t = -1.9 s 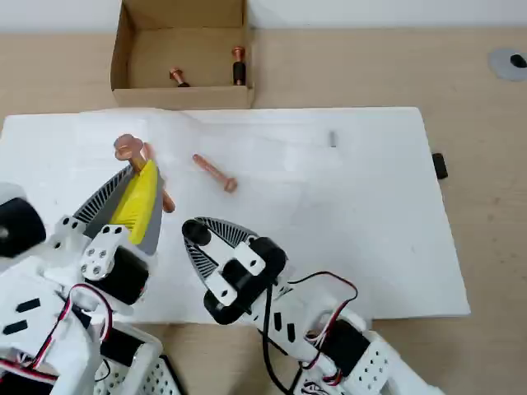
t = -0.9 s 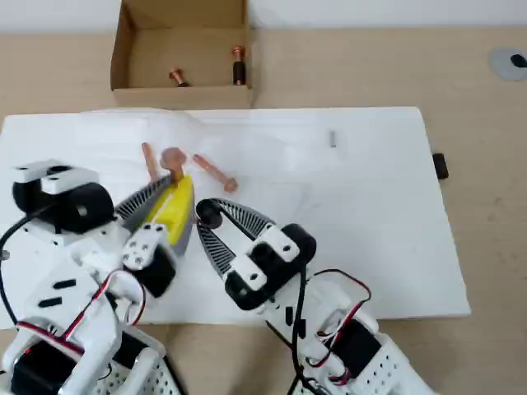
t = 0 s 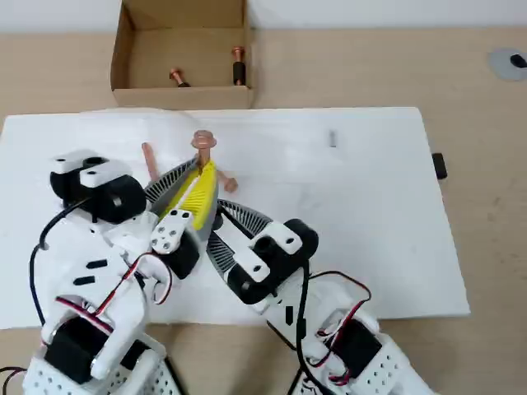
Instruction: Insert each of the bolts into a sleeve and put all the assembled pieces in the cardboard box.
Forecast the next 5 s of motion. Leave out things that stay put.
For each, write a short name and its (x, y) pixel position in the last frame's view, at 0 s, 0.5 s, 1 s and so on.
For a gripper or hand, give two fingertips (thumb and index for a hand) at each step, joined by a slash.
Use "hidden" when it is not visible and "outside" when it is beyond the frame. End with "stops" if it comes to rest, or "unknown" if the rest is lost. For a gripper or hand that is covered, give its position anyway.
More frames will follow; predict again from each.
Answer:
copper bolt: (204, 170) (205, 170) (209, 179) (216, 181) (224, 167) (236, 127) (247, 86) hidden hidden hidden hidden
black sleeve: (211, 216) (210, 219) (224, 206) (225, 206) (230, 188) (240, 142) (249, 97) hidden hidden hidden hidden
left gripper: (198, 158)/(212, 160) (198, 159)/(212, 161) (198, 175)/(215, 174) (206, 178)/(221, 181) (196, 175)/(214, 178) (160, 164)/(187, 162) (124, 152)/(161, 146) (112, 161)/(148, 153) (100, 170)/(135, 161) (101, 172)/(136, 162) (102, 189)/(137, 182)
right gripper: (200, 222)/(216, 199) (200, 225)/(216, 201) (215, 216)/(225, 190) (216, 216)/(228, 189) (220, 195)/(235, 172) (228, 145)/(247, 129) (236, 95)/(259, 87) (227, 70)/(248, 65) (219, 45)/(237, 43) (215, 61)/(237, 57) (222, 65)/(250, 60)

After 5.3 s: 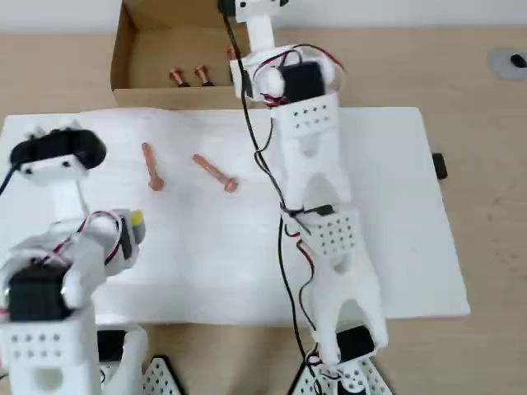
black sleeve: (440, 165) (440, 165) (440, 165) (440, 165) (440, 165) (440, 165) (440, 165) (440, 165) (441, 166) (442, 166) (385, 170)
black sleeve: hidden hidden hidden hidden hidden hidden hidden hidden hidden (459, 183) (406, 185)
left gripper: (104, 216)/(139, 211) (94, 235)/(130, 222) (100, 237)/(136, 228) (107, 242)/(141, 236) (114, 251)/(147, 248) stops
right gripper: (236, 63)/(265, 58) (282, 54)/(317, 46) (303, 116)/(335, 110) (324, 166)/(353, 164) (340, 176)/(363, 179) (325, 203)/(348, 201) (313, 224)/(336, 219) stops
hand on the right: outside outside outside outside outside outside outside outside outside (441, 184)/(445, 151) (389, 187)/(388, 155)

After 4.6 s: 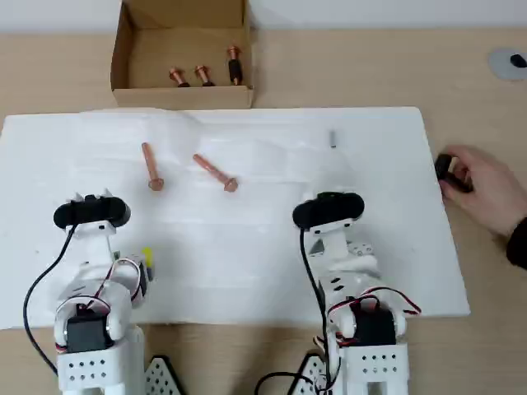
black sleeve: (442, 166) (371, 170) (326, 178) (313, 183) (320, 182) stops
black sleeve: (459, 183) (393, 185) (356, 187) (344, 189) stops
hand on the right: (441, 184)/(445, 151) (375, 188)/(374, 156) (353, 205)/(345, 157) (357, 220)/(345, 157) outside outside outside outside outside outside outside

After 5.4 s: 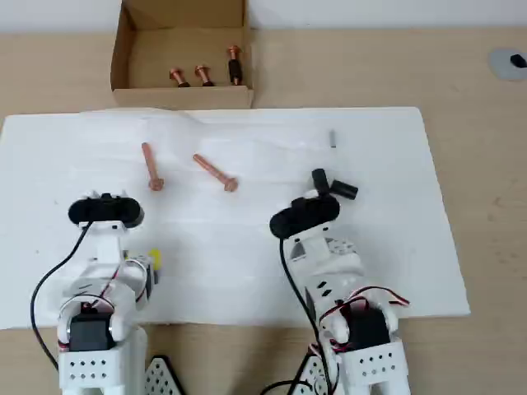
left gripper: (124, 252)/(156, 249) (95, 221)/(111, 220) (97, 160)/(119, 159) (149, 140)/(169, 160) (181, 147)/(188, 175) (199, 151)/(201, 180) (214, 153)/(216, 181) (220, 160)/(222, 181) (224, 167)/(225, 181) (217, 124)/(223, 136) (156, 80)/(170, 84)
right gripper: (296, 230)/(318, 222) (324, 210)/(351, 204) (330, 172)/(358, 164) (390, 153)/(418, 150) (478, 183)/(503, 178) (496, 191)/(520, 186) (496, 191)/(520, 186) (496, 191)/(521, 186) (497, 192)/(521, 187) (455, 180)/(480, 172) (360, 162)/(388, 150)

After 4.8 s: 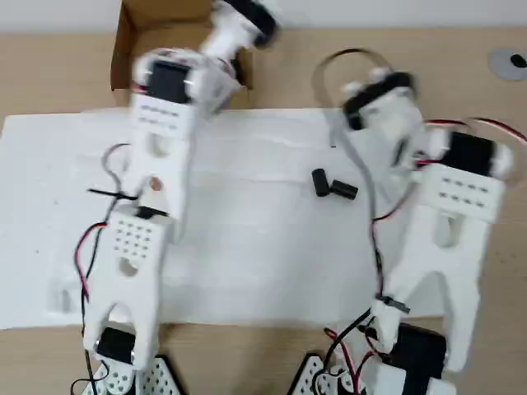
copper bolt: hidden (104, 81) (106, 133) (105, 155) (103, 163) (99, 165) (94, 166) (94, 169) (94, 172) (96, 175) (97, 178)
black sleeve: (320, 182) (320, 182) (320, 182) (320, 182) (320, 182) (321, 182) (321, 182) (319, 178) (283, 182) (260, 183) hidden
black sleeve: (344, 189) hidden (344, 189) (344, 189) (345, 189) (347, 190) (348, 190) (353, 181) stops
left gripper: (195, 89)/(207, 97) (98, 66)/(114, 64) (99, 112)/(116, 108) (98, 136)/(115, 133) (96, 151)/(114, 147) (93, 158)/(110, 155) (89, 165)/(107, 162) (89, 167)/(107, 165) (89, 171)/(108, 168) (91, 174)/(109, 172) (92, 178)/(110, 175)
right gripper: (394, 163)/(420, 151) (310, 161)/(341, 148) (297, 172)/(333, 160) (305, 173)/(341, 164) (308, 180)/(340, 171) (310, 182)/(337, 173) (312, 184)/(333, 174) (310, 182)/(329, 173) (274, 186)/(292, 175) (251, 188)/(268, 176) (262, 185)/(280, 172)

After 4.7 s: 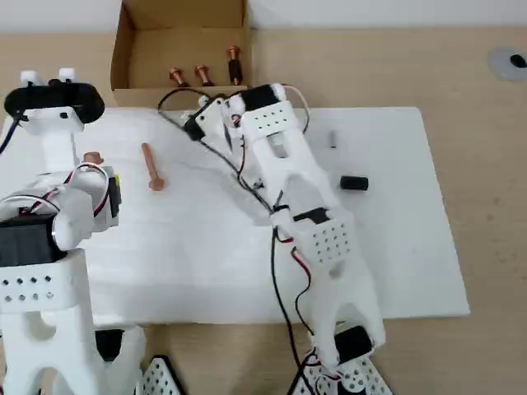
copper bolt: (96, 177) (97, 179) (98, 181) (99, 183) (99, 183) (101, 185) (98, 187) (89, 190) (80, 193) (61, 171) (83, 145)
left gripper: (91, 176)/(110, 174) (92, 179)/(110, 176) (93, 181)/(111, 179) (94, 183)/(112, 180) (95, 183)/(113, 181) (96, 185)/(114, 183) (92, 187)/(110, 183) (80, 191)/(98, 183) (68, 194)/(85, 183) (46, 173)/(64, 158) (67, 146)/(85, 131)
right gripper: (250, 188)/(268, 175) (271, 183)/(288, 170) (291, 178)/(308, 164) (300, 178)/(318, 164) (294, 184)/(312, 170) (291, 184)/(310, 171) (298, 175)/(316, 162) (308, 161)/(327, 146) (319, 147)/(337, 131) (305, 148)/(326, 132) (253, 176)/(274, 158)

